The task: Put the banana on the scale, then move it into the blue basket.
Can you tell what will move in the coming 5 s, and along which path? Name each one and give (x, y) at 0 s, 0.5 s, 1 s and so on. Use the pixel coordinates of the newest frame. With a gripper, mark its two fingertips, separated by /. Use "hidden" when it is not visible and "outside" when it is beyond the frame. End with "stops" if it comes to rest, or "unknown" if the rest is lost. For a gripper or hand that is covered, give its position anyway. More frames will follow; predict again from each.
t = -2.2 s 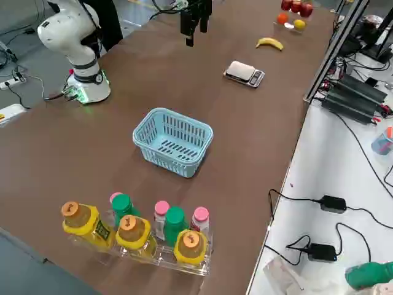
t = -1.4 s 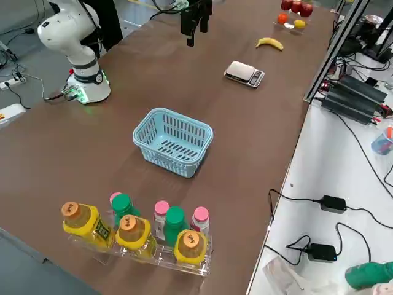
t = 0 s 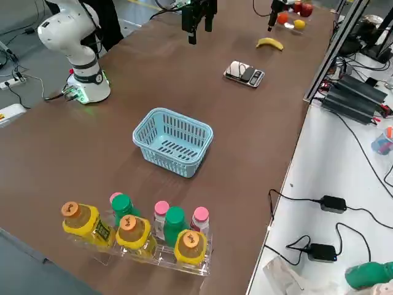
yellow banana: (270, 43) (270, 43) (272, 39) (275, 33) (269, 38) (258, 50) (246, 62) (243, 66) stops
left gripper: (193, 44)/(209, 31) (194, 43)/(210, 31) (194, 43)/(210, 31) (194, 44)/(210, 32) (193, 45)/(210, 33) (193, 45)/(210, 33) (193, 45)/(209, 34) (193, 45)/(209, 34) (193, 45)/(209, 34) (212, 50)/(222, 39) (234, 56)/(237, 46)
right gripper: (269, 31)/(274, 25) (266, 40)/(270, 34) (267, 40)/(270, 35) (270, 33)/(273, 29) (264, 38)/(267, 34) (251, 50)/(255, 45) (239, 62)/(242, 57) (238, 64)/(239, 58) (240, 63)/(237, 55) outside outside

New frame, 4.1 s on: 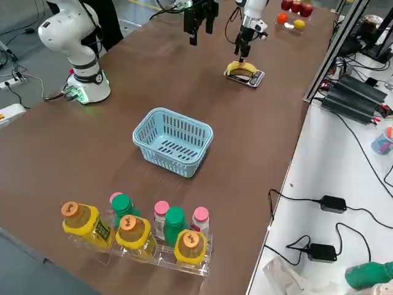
yellow banana: (241, 67) (241, 67) (241, 67) (241, 67) (241, 67) (241, 67) (242, 66) (243, 65) (249, 67) (246, 73) (210, 91)
left gripper: (193, 45)/(209, 34) (216, 51)/(225, 41) (239, 57)/(240, 47) (256, 62)/(252, 54) (252, 64)/(249, 57) (248, 67)/(246, 60) (246, 68)/(244, 62) (245, 67)/(244, 61) (251, 68)/(250, 62) (249, 73)/(249, 66) (215, 93)/(215, 84)

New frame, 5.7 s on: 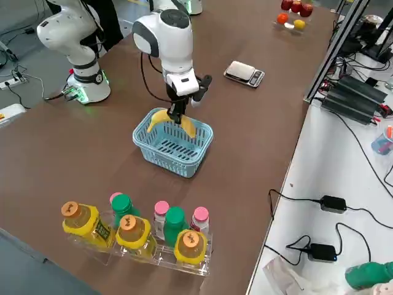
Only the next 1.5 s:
yellow banana: (172, 121) (174, 132) (176, 143) (177, 152)
left gripper: (176, 124)/(179, 116) (183, 103)/(190, 93) (190, 83)/(201, 71) (196, 67)/(209, 53)

